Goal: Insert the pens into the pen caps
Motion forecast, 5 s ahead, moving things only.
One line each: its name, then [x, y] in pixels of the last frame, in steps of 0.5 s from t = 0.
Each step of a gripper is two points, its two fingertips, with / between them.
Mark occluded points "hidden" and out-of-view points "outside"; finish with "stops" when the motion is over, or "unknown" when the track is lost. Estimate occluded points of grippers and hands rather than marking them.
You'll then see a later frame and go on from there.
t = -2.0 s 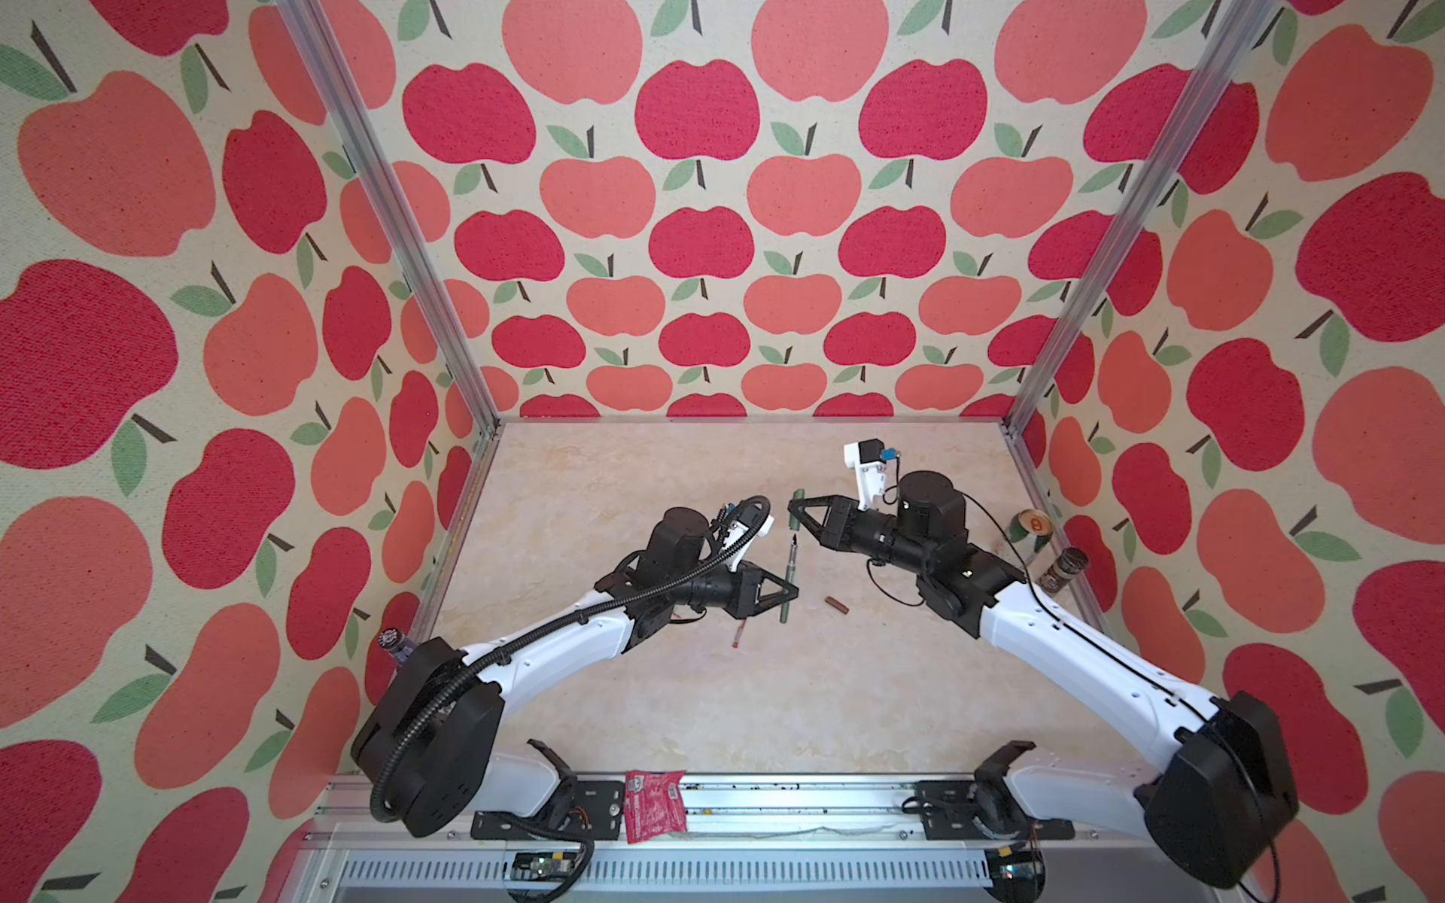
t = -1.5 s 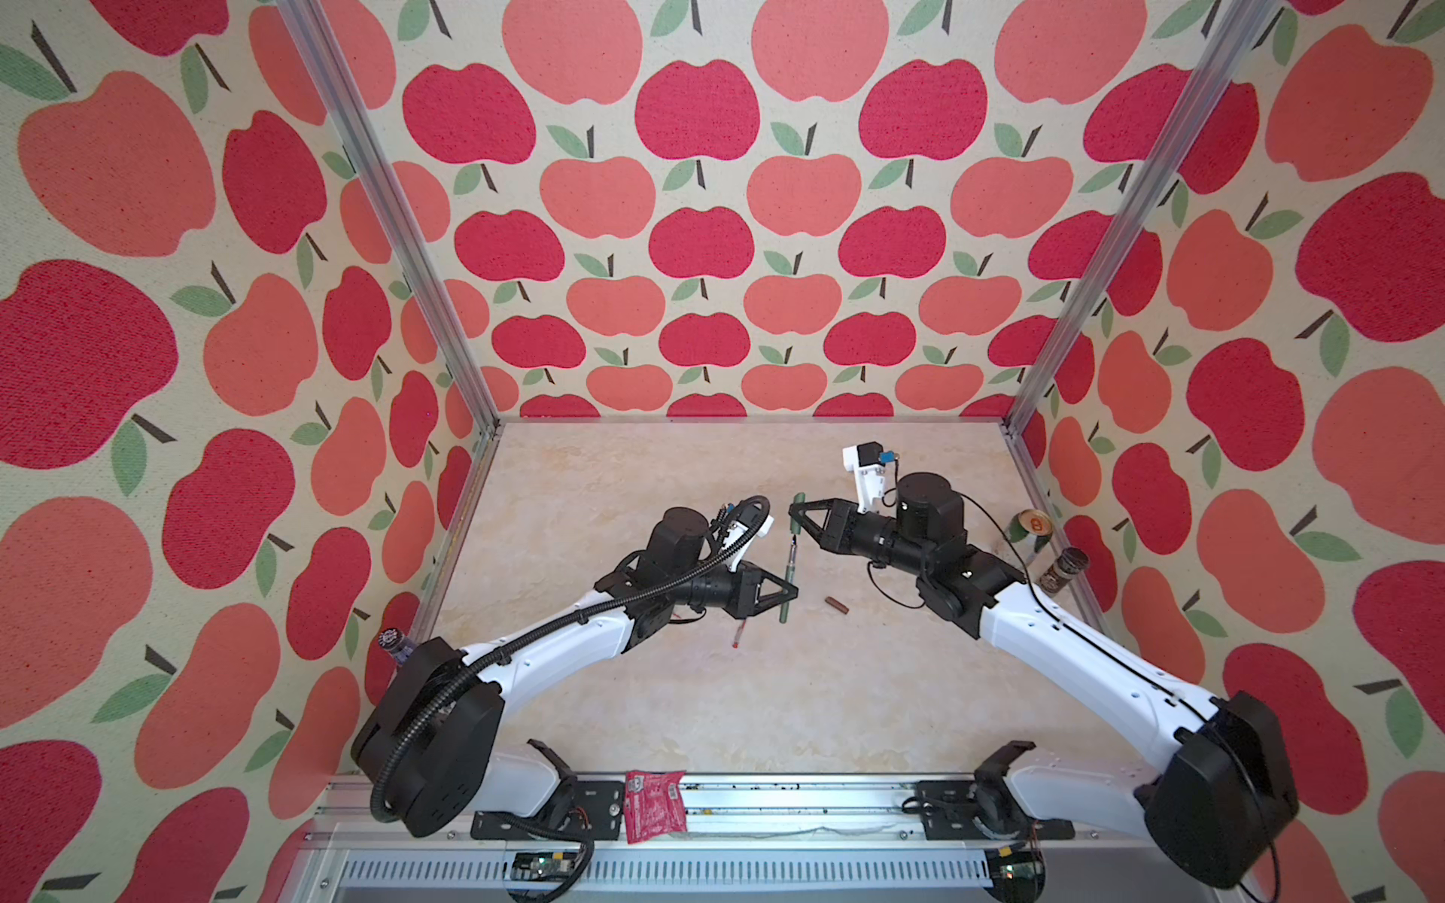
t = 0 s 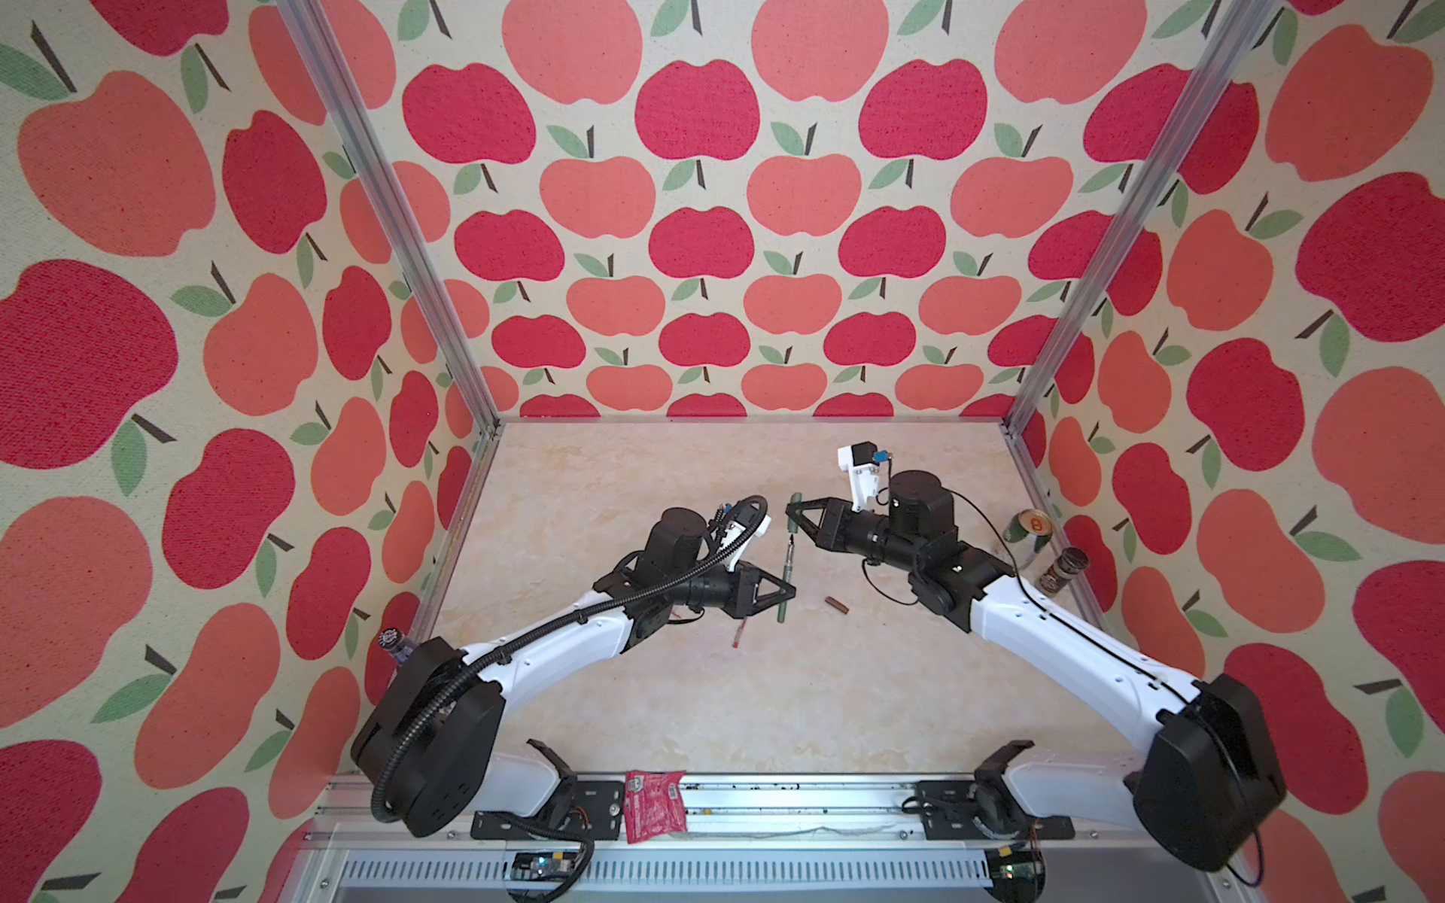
green pen: [788, 578] [788, 578] [786, 578] [786, 579] [784, 582] [780, 582] [775, 579] [775, 572] [776, 563] [775, 562] [771, 545]
left gripper: [797, 589]/[792, 596] [797, 589]/[792, 596] [795, 591]/[791, 598] [795, 593]/[790, 600] [793, 594]/[789, 600] [789, 594]/[784, 600] [783, 592]/[778, 599] [782, 585]/[777, 592] [783, 577]/[779, 584] [783, 574]/[779, 580] [781, 558]/[777, 565]

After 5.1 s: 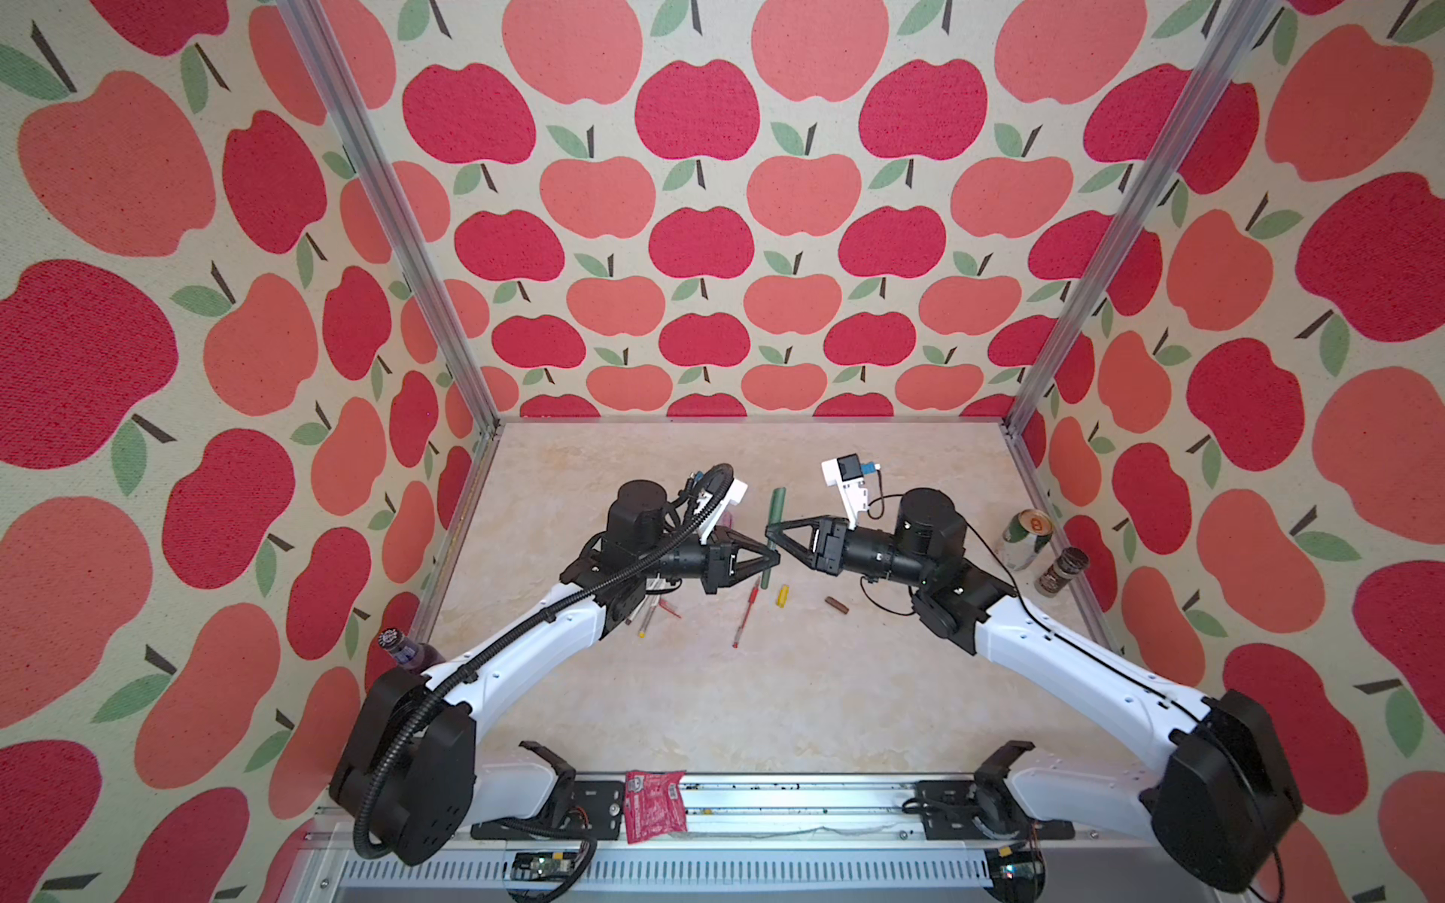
green pen: [770, 542] [766, 545] [768, 565] [768, 556] [769, 545] [769, 534] [764, 534] [752, 543] [741, 541] [741, 554] [744, 556]
green pen cap: [777, 508] [771, 512] [777, 534] [779, 522] [781, 511] [783, 500] [773, 502] [759, 510] [743, 514] [745, 529] [749, 533]
left gripper: [781, 555]/[777, 562] [775, 559]/[770, 565] [777, 579]/[772, 586] [777, 569]/[772, 576] [777, 556]/[772, 563] [777, 543]/[772, 550] [771, 545]/[766, 552] [761, 552]/[756, 559] [748, 548]/[738, 552] [749, 559]/[735, 560] [752, 560]/[737, 560]
right gripper: [765, 526]/[770, 535] [769, 525]/[773, 536] [763, 519]/[768, 528] [766, 515]/[770, 522] [768, 503]/[773, 510] [771, 491]/[775, 498] [776, 479]/[782, 488] [802, 469]/[805, 478] [820, 492]/[825, 501] stops

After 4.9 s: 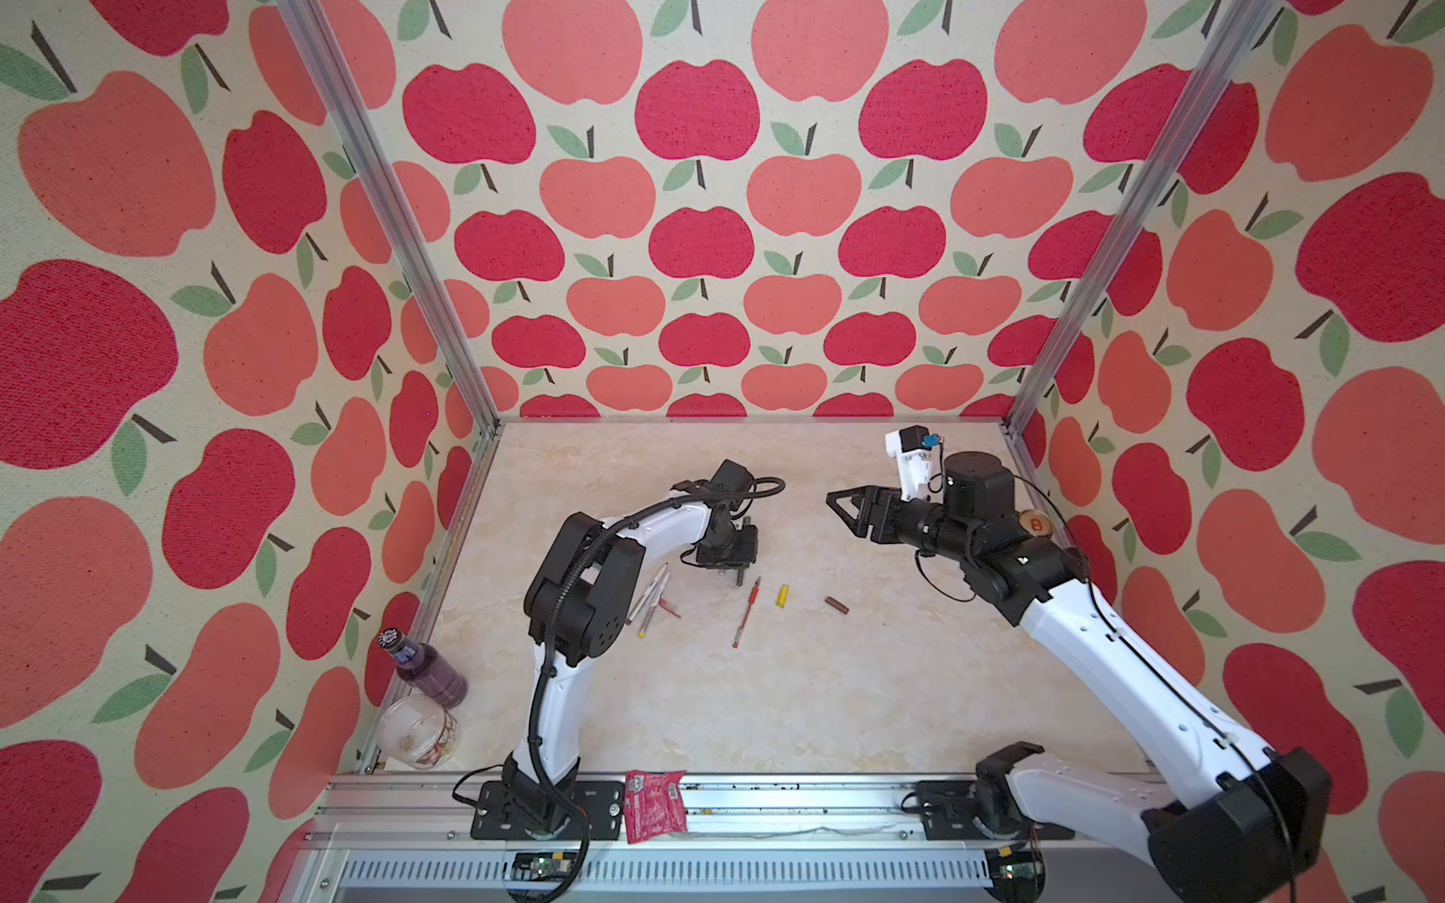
white pen with brown end: [646, 596] [646, 596] [646, 596] [646, 596] [646, 596] [644, 595] [642, 594] [640, 592] [639, 587] [655, 562] [719, 538]
left gripper: [752, 560]/[736, 560] [754, 562]/[741, 562] [756, 558]/[738, 560] [760, 547]/[740, 551] [764, 537]/[742, 543] [741, 547]/[719, 553] [700, 571]/[679, 576] [660, 595]/[639, 598] [642, 602]/[627, 605] [659, 582]/[649, 585] [722, 565]/[714, 571]
right gripper: [826, 492]/[831, 503] [826, 494]/[831, 503] [829, 494]/[833, 506] [830, 498]/[835, 509] [832, 502]/[837, 513] [826, 516]/[831, 526] [815, 536]/[820, 546] [804, 556]/[808, 566] [810, 567]/[816, 577] [820, 578]/[828, 591] [789, 545]/[796, 556]

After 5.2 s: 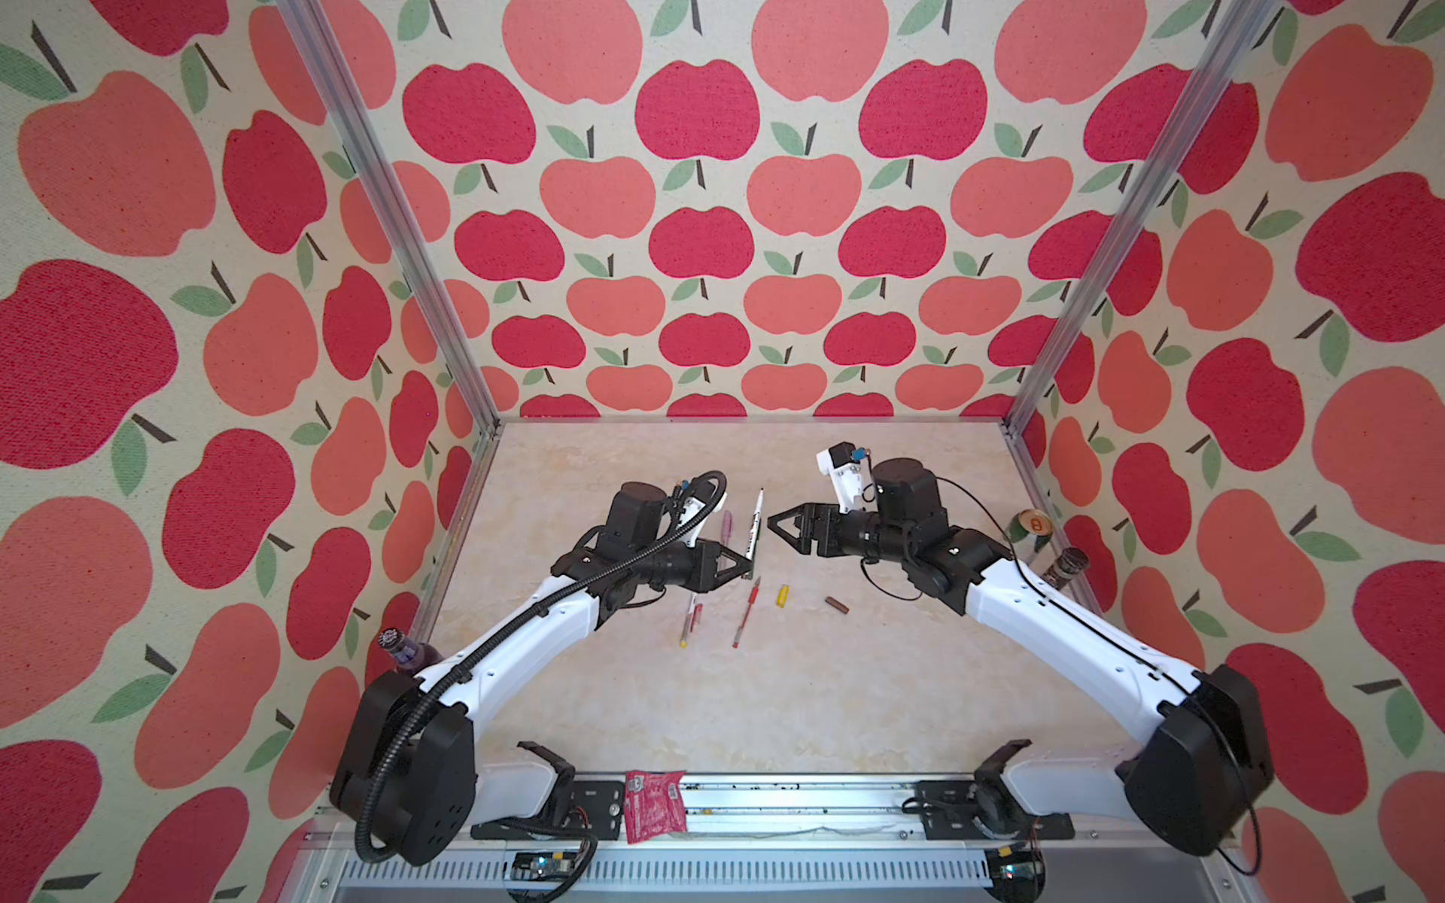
right gripper: [768, 519]/[772, 528] [758, 526]/[762, 535] [759, 524]/[764, 532] [760, 524]/[764, 532] [761, 524]/[765, 531] [779, 545]/[786, 554] [805, 576]/[815, 586] [812, 589]/[826, 591] [818, 602]/[838, 597] [823, 604]/[843, 597] [824, 591]/[839, 590]

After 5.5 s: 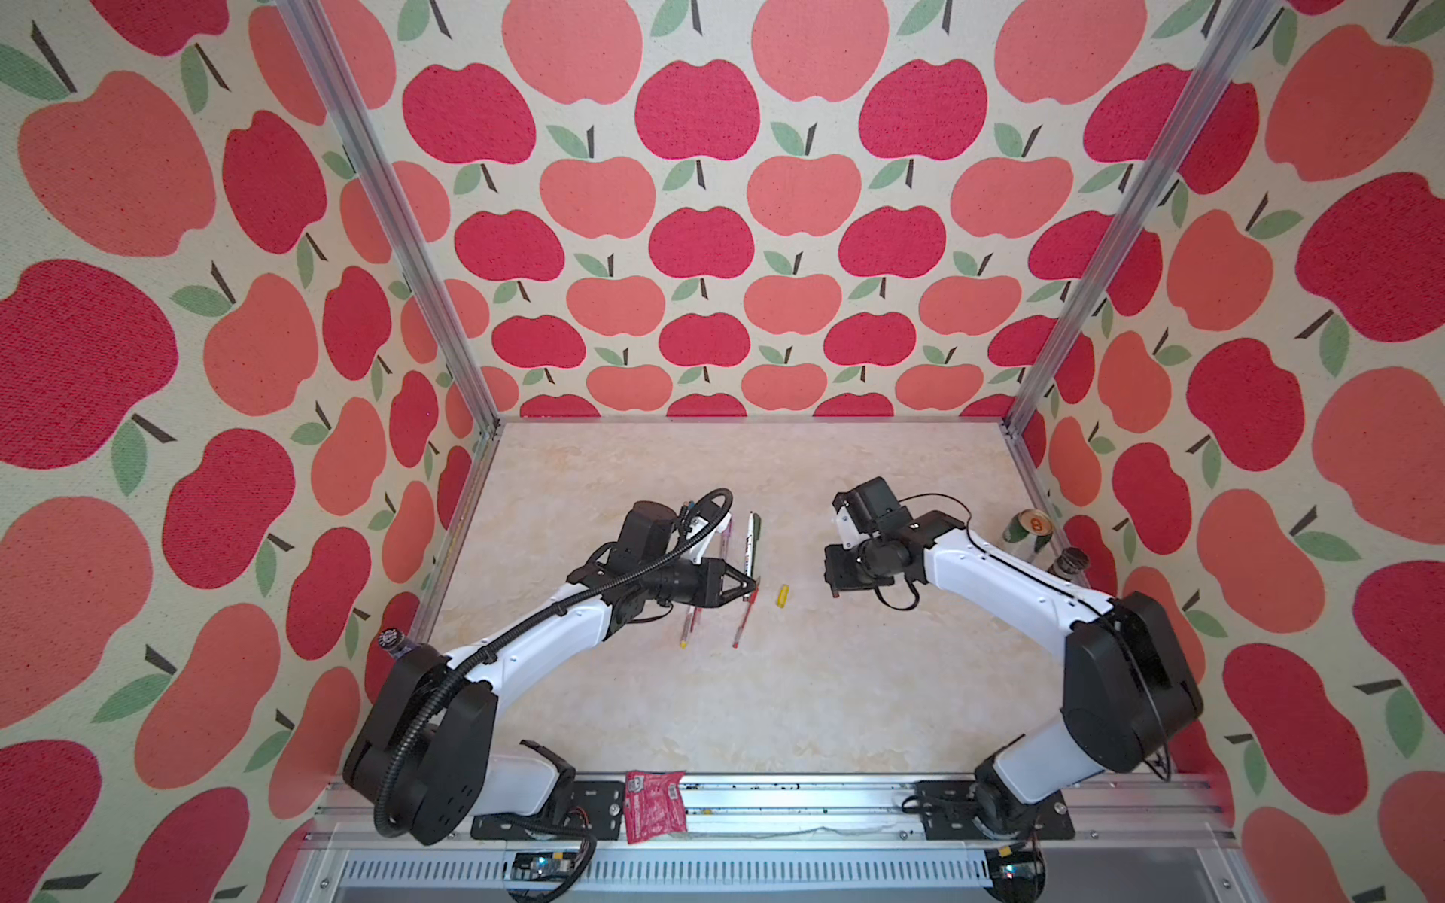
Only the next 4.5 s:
white pen with brown end: [747, 560] [789, 578] stops
brown pen cap: [833, 587] [823, 510] [811, 508] [811, 512] [807, 515] [804, 517] [805, 519] [802, 524] stops
left gripper: [756, 585]/[750, 591] [793, 607]/[786, 614] stops
right gripper: [826, 578]/[835, 582] [817, 499]/[823, 505] [806, 495]/[813, 501] [806, 499]/[811, 506] [802, 502]/[808, 508] [800, 503]/[806, 510] [800, 505]/[805, 512] [797, 511]/[802, 518] stops

